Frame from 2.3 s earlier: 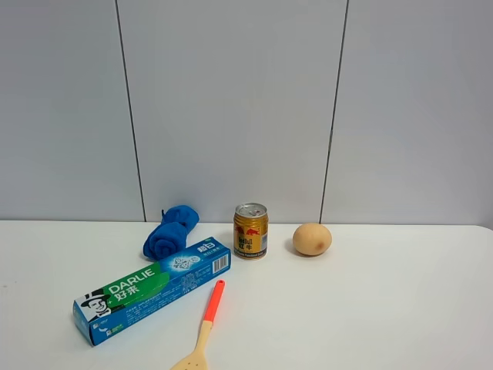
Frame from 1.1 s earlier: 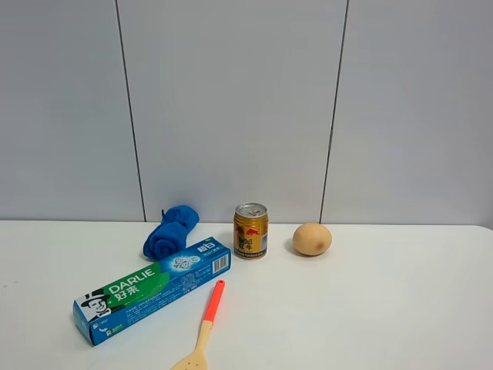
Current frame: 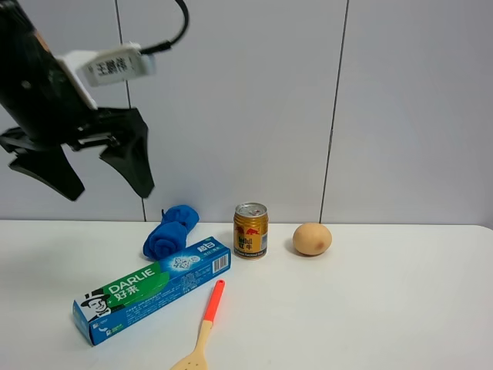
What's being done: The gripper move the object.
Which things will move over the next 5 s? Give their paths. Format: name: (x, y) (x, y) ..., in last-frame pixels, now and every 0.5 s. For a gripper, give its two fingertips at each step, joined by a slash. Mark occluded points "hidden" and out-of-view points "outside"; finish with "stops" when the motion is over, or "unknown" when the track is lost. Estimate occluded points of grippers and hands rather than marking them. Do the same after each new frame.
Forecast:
beige spatula with orange handle: (203, 336) (203, 336) (203, 336) (203, 336) (203, 336) (203, 336) (203, 336) (203, 336) (203, 336) (205, 304) (211, 232)
black robot gripper: (77, 198)/(146, 196) (160, 255)/(231, 266) (170, 287)/(239, 296) (178, 315)/(245, 323) (175, 324)/(241, 334) (174, 325)/(238, 337) (174, 323)/(237, 340) (178, 323)/(235, 340) (189, 322)/(226, 335) (203, 292)/(223, 299) (217, 222)/(233, 228)

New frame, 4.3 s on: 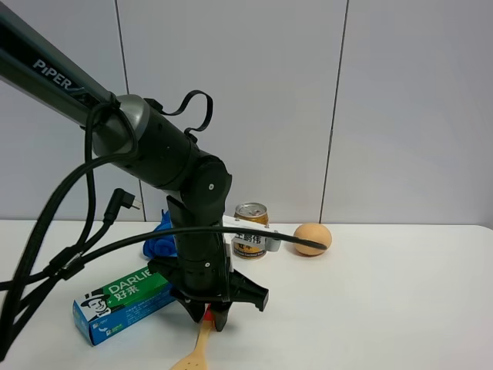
beige spatula with orange handle: (203, 336) (208, 264) (214, 192) (205, 129) (138, 102) (79, 111) (93, 175) (105, 229) (106, 244) (106, 252) (106, 254)
black robot gripper: (197, 322)/(219, 331) (211, 253)/(229, 260) (225, 183)/(239, 189) (223, 122)/(233, 126) (154, 94)/(164, 97) (92, 104)/(102, 106) (104, 168)/(113, 170) (113, 223)/(122, 224) (115, 237)/(123, 239) (110, 244)/(124, 246) (76, 158)/(101, 160)

